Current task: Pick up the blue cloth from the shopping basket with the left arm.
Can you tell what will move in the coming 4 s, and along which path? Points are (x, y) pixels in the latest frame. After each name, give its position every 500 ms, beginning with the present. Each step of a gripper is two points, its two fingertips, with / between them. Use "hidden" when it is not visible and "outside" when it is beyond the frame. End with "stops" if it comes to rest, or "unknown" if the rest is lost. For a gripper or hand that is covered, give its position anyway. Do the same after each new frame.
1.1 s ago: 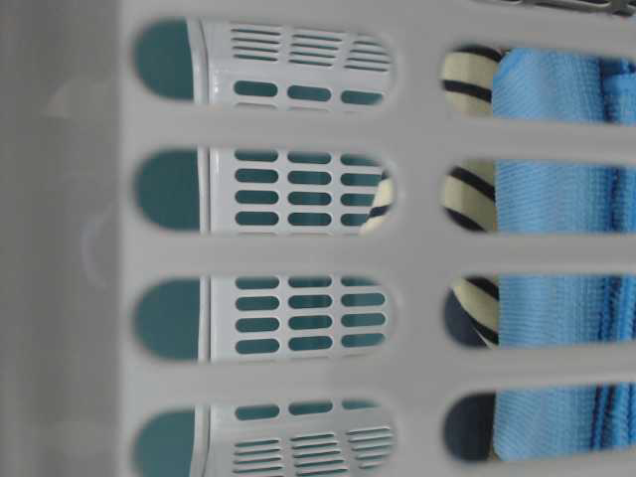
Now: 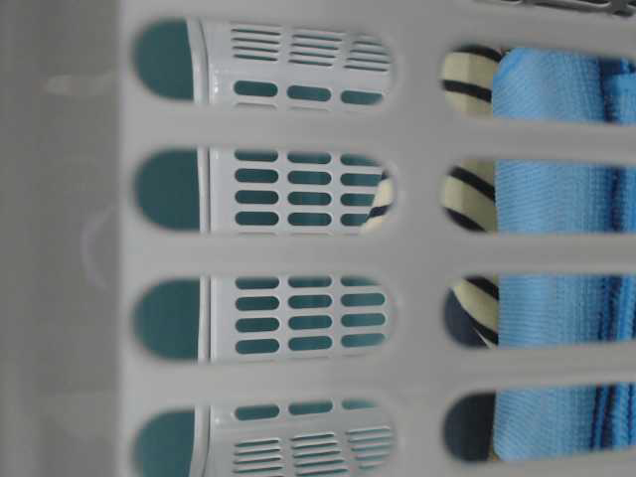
blue cloth: (568, 254) (568, 254) (566, 254) (428, 241) (291, 228) (79, 219) hidden hidden hidden
black robot gripper: outside (242, 286)/(207, 265) (540, 282)/(487, 288) (406, 257)/(371, 267) (272, 232)/(255, 245) (50, 224)/(42, 236) outside outside outside

